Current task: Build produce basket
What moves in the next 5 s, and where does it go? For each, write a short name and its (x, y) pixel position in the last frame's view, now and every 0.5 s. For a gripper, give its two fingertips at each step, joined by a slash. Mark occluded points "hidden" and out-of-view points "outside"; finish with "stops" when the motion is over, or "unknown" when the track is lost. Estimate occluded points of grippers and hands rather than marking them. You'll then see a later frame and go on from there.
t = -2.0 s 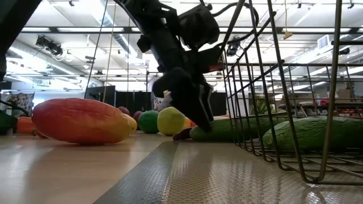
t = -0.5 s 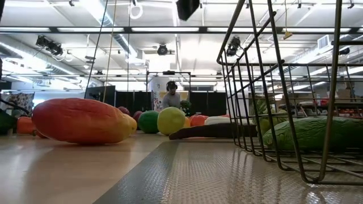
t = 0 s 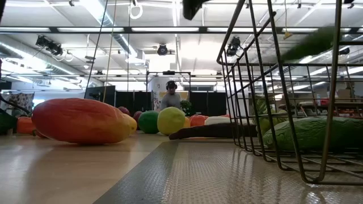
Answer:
green cucumber: (319, 42) (335, 108) (328, 140) stops
robot's left gripper: outside (206, 58)/(219, 46) (197, 83)/(201, 75) (212, 113)/(214, 110) (210, 131)/(215, 130) (207, 117)/(210, 115) (234, 28)/(238, 17) outside (267, 11)/outside (232, 71)/(244, 60) (227, 76)/(237, 64)
robot's right gripper: outside outside outside/(329, 5) outside/(329, 6) outside/(336, 3) outside/(339, 4) outside/(341, 8) outside/(325, 9) outside/(319, 6) outside/(320, 4) outside/(317, 5)

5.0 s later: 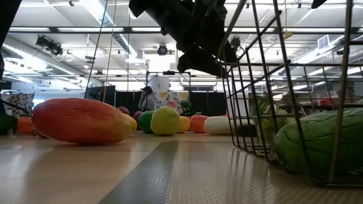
bunch of green grapes: (272, 124) (272, 124) (272, 124) (272, 124) (272, 124) (272, 124) (272, 124) (271, 124) (269, 113) (261, 46) (319, 1)
robot's left gripper: (227, 76)/(237, 64) (224, 77)/(234, 65) (217, 21)/(223, 6) outside (197, 5)/outside (195, 8)/outside (195, 9)/outside (194, 9)/outside (192, 12)/outside (192, 14)/(197, 2) (185, 26)/(191, 16)
robot's right gripper: outside/(317, 5) outside/(306, 10) (282, 35)/(299, 50) (259, 67)/(274, 79) (267, 94)/(279, 100) (267, 103)/(274, 108) (277, 120)/(281, 124) (273, 118)/(276, 120) (278, 107)/(279, 108) (267, 31)/(267, 32) outside

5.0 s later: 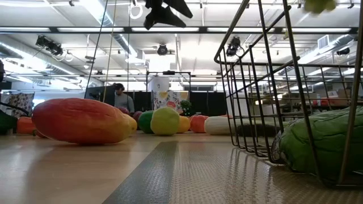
bunch of green grapes: (319, 1) hidden (332, 86) (353, 95) stops
red-orange mango: (81, 121) (81, 121) (81, 121) (81, 121) (81, 121) (94, 108) (142, 71) (214, 27) (260, 6) (282, 41) (321, 89)
robot's left gripper: (185, 26)/(191, 16) (163, 36)/(169, 23) (103, 52)/(107, 35) (89, 90)/(84, 83) (88, 118)/(78, 122) (94, 114)/(87, 117) (141, 49)/(147, 34) outside outside (246, 7)/outside (176, 60)/(186, 51)

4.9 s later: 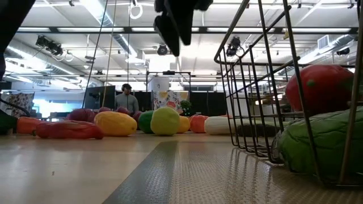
light green apple: (165, 121) (165, 121) (165, 121) (165, 121) (165, 121) (165, 121) (164, 121) (169, 121) (182, 121) (193, 121) (200, 121)
robot's left gripper: (176, 57)/(186, 46) (159, 74)/(177, 70) (150, 81)/(167, 82) (159, 92)/(180, 92) (162, 92)/(187, 90) (159, 103)/(189, 106) (151, 103)/(179, 109) (152, 115)/(181, 121) (168, 117)/(196, 119) (180, 99)/(202, 97) (189, 94)/(209, 91)
robot's right gripper: outside outside outside/(362, 9) (325, 1)/(353, 13) (326, 3)/(340, 18) outside/(324, 12) outside/(320, 13) outside/(320, 14) outside/(321, 14) outside/(320, 15) outside/(323, 15)

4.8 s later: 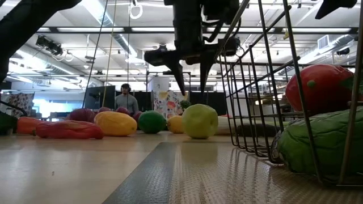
red-orange mango: (321, 89) (321, 89) (321, 89) (321, 89) (321, 89) (321, 89) (321, 89) (321, 89) (321, 89) (317, 92) (315, 95)
light green apple: (200, 121) (201, 121) (201, 121) (211, 108) (233, 73) (255, 39) hidden hidden (290, 0) (312, 36) (324, 64)
robot's left gripper: (184, 94)/(202, 92) (188, 96)/(216, 90) (182, 106)/(215, 101) (189, 124)/(225, 121) (197, 118)/(228, 112) (233, 63)/(263, 40) (280, 7)/outside outside (284, 2)/outside outside (263, 12)/outside
robot's right gripper: outside/(321, 15) outside/(325, 17) (314, 2)/(322, 18) (321, 2)/(326, 18) (317, 4)/(324, 19) (318, 2)/(325, 18) outside/(332, 16) outside/(334, 15) outside/(333, 16) outside/(331, 17) (317, 1)/(323, 17)

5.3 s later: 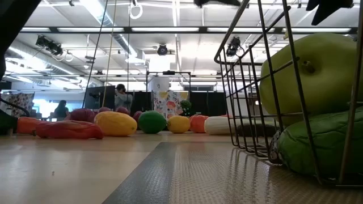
white and green cabbage: (238, 126) (238, 126) (238, 126) (238, 126) (238, 126) (238, 126) (238, 126) (238, 126) (240, 125) (243, 124) (256, 104)
robot's left gripper: (240, 1)/outside outside outside outside outside (137, 9)/outside (136, 14)/outside (136, 15)/outside (136, 16)/outside (134, 19)/outside (134, 19)/outside
robot's right gripper: (310, 9)/(316, 22) outside outside outside outside (201, 27)/(206, 42) (238, 81)/(235, 87) (229, 103)/(228, 109) (230, 119)/(228, 123) (234, 125)/(233, 126) (242, 106)/(240, 108)

